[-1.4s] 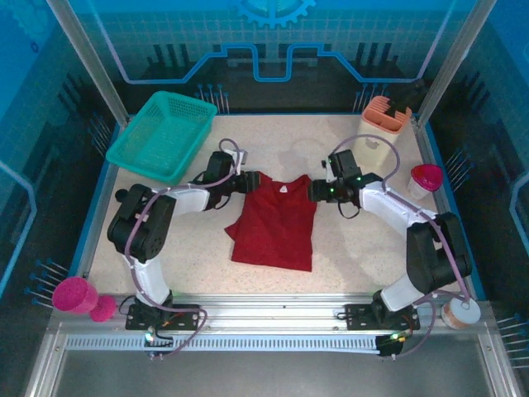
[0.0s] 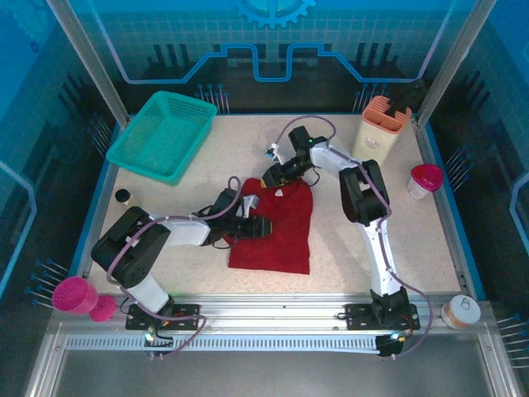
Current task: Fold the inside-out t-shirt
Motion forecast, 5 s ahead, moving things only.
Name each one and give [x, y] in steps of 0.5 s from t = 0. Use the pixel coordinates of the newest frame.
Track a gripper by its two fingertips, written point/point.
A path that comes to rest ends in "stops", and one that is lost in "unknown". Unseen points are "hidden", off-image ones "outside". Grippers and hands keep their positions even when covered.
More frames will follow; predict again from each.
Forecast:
red t-shirt: [271, 227] [269, 229] [267, 233] [266, 241] [266, 249] [266, 252] [265, 250] [262, 228] [265, 167] [271, 214] [278, 220]
robot's left gripper: [262, 231]/[271, 230] [262, 232]/[272, 231] [256, 240]/[266, 237] [254, 258]/[265, 255] [216, 197]/[242, 192] [227, 204]/[249, 205] [237, 212]/[243, 212] [237, 187]/[238, 187] [250, 183]/[251, 184] [253, 236]/[253, 237] [243, 210]/[244, 211]
robot's right gripper: [262, 187]/[268, 187] [262, 189]/[262, 189] [258, 180]/[261, 179] [291, 157]/[300, 155] [293, 204]/[303, 181] [290, 219]/[287, 200] [287, 212]/[287, 210] [288, 200]/[288, 199] [295, 170]/[295, 168] [316, 229]/[315, 227] [305, 200]/[305, 198]

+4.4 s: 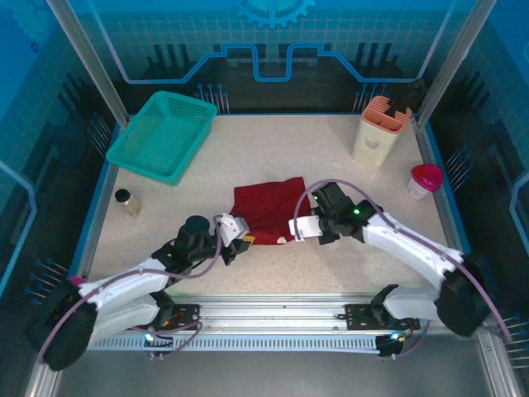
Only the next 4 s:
red t-shirt: [269, 212] [277, 221] [280, 218] [280, 218] [280, 220] [283, 235] [287, 254] [288, 261] [288, 261]
robot's left gripper: [253, 236]/[254, 237] [245, 213]/[246, 214] [235, 213]/[245, 214] [262, 198]/[271, 202] [263, 212]/[272, 213] [266, 245]/[276, 248] [247, 241]/[265, 249] [171, 199]/[201, 199] [174, 188]/[201, 189]
robot's right gripper: [313, 227]/[312, 225] [310, 202]/[310, 201] [305, 202]/[308, 190] [319, 163]/[340, 160] [292, 198]/[293, 199] [303, 227]/[306, 229] [312, 229]/[338, 231] [357, 194]/[386, 198] [344, 187]/[371, 185]

